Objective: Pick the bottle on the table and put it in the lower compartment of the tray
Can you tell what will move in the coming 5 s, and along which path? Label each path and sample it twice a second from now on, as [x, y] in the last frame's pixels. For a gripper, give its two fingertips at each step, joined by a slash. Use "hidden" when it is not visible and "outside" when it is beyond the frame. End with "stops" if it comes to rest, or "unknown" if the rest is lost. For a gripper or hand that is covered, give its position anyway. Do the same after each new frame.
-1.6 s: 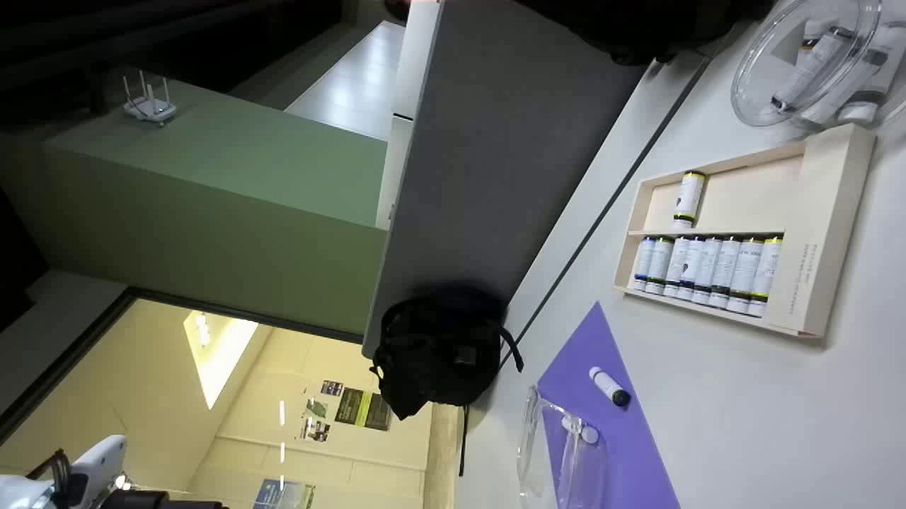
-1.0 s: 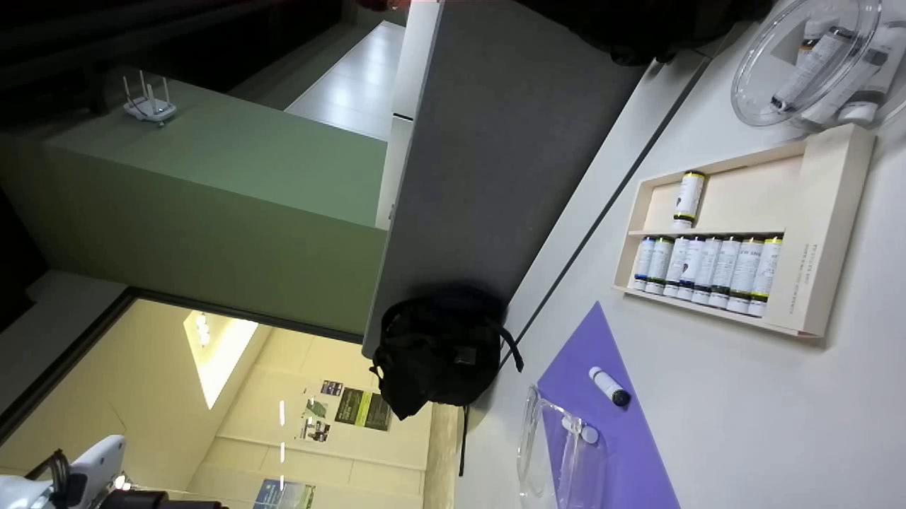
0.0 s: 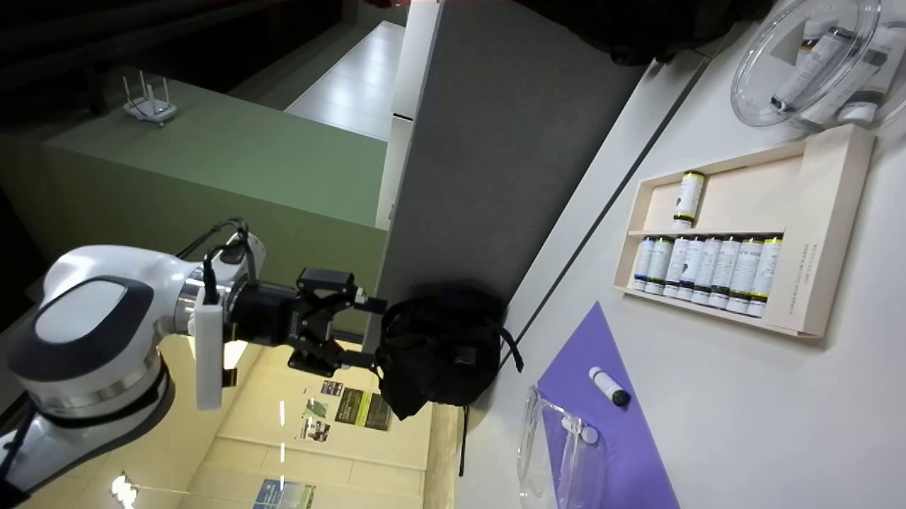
white paint bottle with black cap: [609, 386] [609, 386] [609, 386] [609, 386] [609, 386] [609, 386] [609, 386] [610, 382] [614, 369] [621, 350] [626, 337]
gripper: [385, 307]/[372, 358] [388, 297]/[376, 346] [479, 289]/[463, 339] [550, 318]/[528, 365] [574, 342]/[548, 386] [579, 346]/[553, 391] [616, 358]/[591, 406] [627, 366]/[613, 393] [628, 367]/[619, 381] [633, 343]/[626, 363] [641, 328]/[634, 351]

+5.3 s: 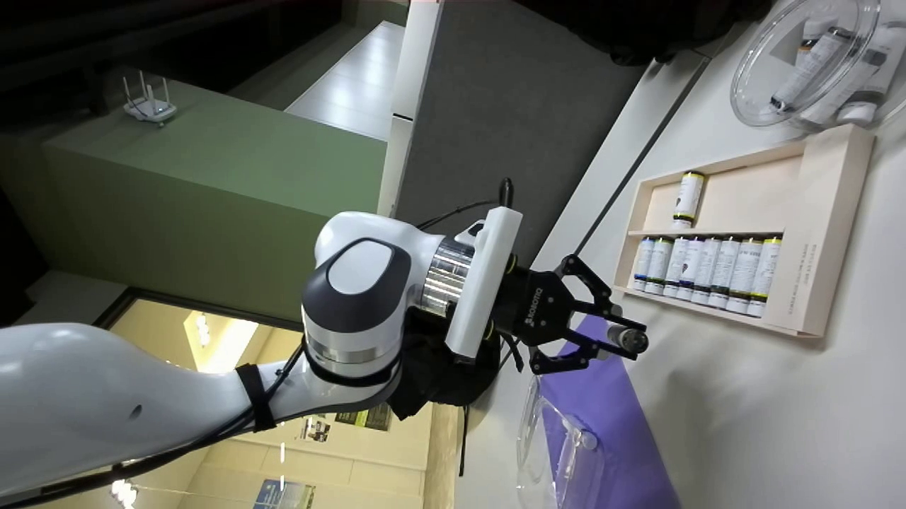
white paint bottle with black cap: [626, 338] [627, 274] [628, 208] [628, 207] [628, 189] [628, 198] [620, 221] [624, 238] [628, 247] [630, 254] [632, 260]
gripper: [641, 329]/[634, 351] [639, 259]/[638, 281] [638, 194]/[639, 212] [639, 195]/[640, 212] [633, 167]/[637, 179] [636, 180]/[641, 188] [623, 212]/[627, 219] [631, 226]/[635, 234] [633, 238]/[637, 244] [632, 249]/[636, 254] [611, 233]/[620, 246]

